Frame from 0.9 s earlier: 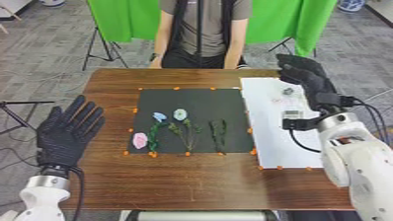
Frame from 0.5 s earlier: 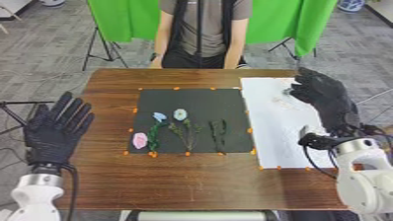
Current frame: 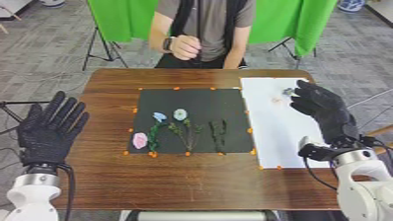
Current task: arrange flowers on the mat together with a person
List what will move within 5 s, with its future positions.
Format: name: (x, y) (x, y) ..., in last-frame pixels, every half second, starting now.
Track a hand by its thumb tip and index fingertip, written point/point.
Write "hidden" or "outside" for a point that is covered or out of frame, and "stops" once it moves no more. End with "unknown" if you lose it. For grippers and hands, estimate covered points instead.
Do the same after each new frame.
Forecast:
small peach flower: (276, 100) hidden (204, 111) (195, 120) stops
white daisy: (298, 103) hidden hidden hidden (298, 103) (298, 103) (298, 103) (292, 102) (265, 98) (239, 97) (222, 108)
left robot hand: (87, 115)/(84, 104) (87, 114)/(84, 103) (88, 114)/(84, 103) (85, 115)/(81, 105) (84, 115)/(80, 104) (82, 116)/(77, 106) (80, 117)/(77, 106) (80, 118)/(76, 108) (83, 120)/(79, 109) (87, 122)/(83, 111) (94, 126)/(91, 116)
right robot hand: (291, 105)/(292, 97) (283, 109)/(283, 102) (282, 107)/(282, 99) (282, 108)/(282, 101) (294, 101)/(300, 88) (293, 102)/(302, 82) (301, 101)/(306, 86) (299, 108)/(301, 98) (271, 102)/(273, 92) (243, 99)/(245, 90) (226, 110)/(224, 101)
human hand with wristwatch: (199, 42)/(201, 48) (270, 102)/(279, 101) (210, 109)/(219, 110) (191, 102)/(197, 106) (165, 54)/(162, 60) (161, 72)/(156, 76) stops

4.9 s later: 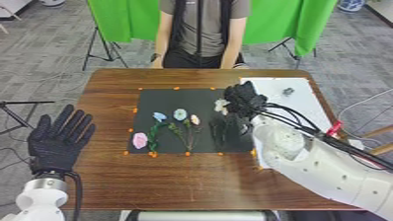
white daisy: (222, 106) (219, 117) stops
dark blue-grey flower: (288, 91) (288, 91) (288, 91) (288, 91) hidden hidden (288, 91) (288, 91) hidden (237, 131) (238, 131)
left robot hand: (94, 126)/(90, 115) (95, 126)/(91, 116) (95, 126)/(92, 116) (93, 125)/(90, 115) (90, 124)/(87, 113) (88, 122)/(84, 112) (86, 121)/(82, 111) (86, 123)/(82, 113) stops
right robot hand: (227, 109)/(225, 100) (223, 117)/(220, 107) (225, 115)/(222, 102) (236, 104)/(235, 88) (259, 104)/(259, 94) (275, 107)/(276, 99) (278, 110)/(279, 103) (277, 110)/(277, 104) (275, 111)/(275, 104) stops
human hand with wristwatch: (161, 72)/(156, 76) (161, 72)/(156, 76) (161, 72)/(156, 76) (161, 72)/(156, 76) (161, 72)/(156, 76) (163, 65)/(159, 70) (208, 65)/(209, 68) (275, 84)/(282, 81) (264, 106)/(271, 106) (222, 98)/(228, 103) (200, 52)/(207, 56)

